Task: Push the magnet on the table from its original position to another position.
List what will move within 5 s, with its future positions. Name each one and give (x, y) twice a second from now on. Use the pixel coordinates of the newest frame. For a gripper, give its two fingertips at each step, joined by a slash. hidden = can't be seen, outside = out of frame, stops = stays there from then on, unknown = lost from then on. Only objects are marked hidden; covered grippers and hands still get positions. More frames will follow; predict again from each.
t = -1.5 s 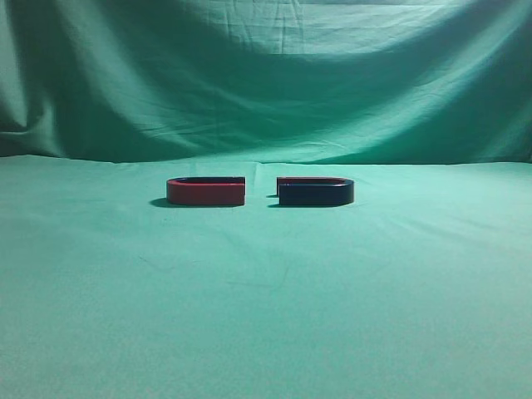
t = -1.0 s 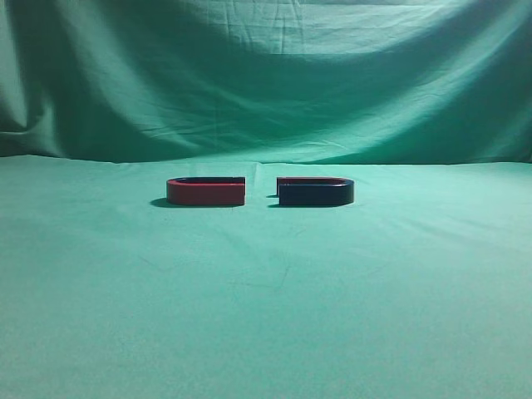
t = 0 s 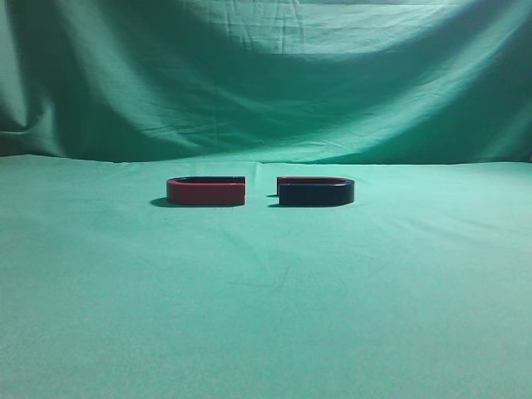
red and blue horseshoe magnet: (315, 191) (315, 191) (315, 191) (315, 191) (310, 191) (295, 191) (280, 191) (274, 191) stops
robot's right gripper: outside outside outside (443, 59)/(443, 59) (388, 158)/(388, 158) (376, 194)/(376, 194) (337, 192)/(337, 192) (327, 178)/(327, 178) (378, 30)/(378, 30) outside outside

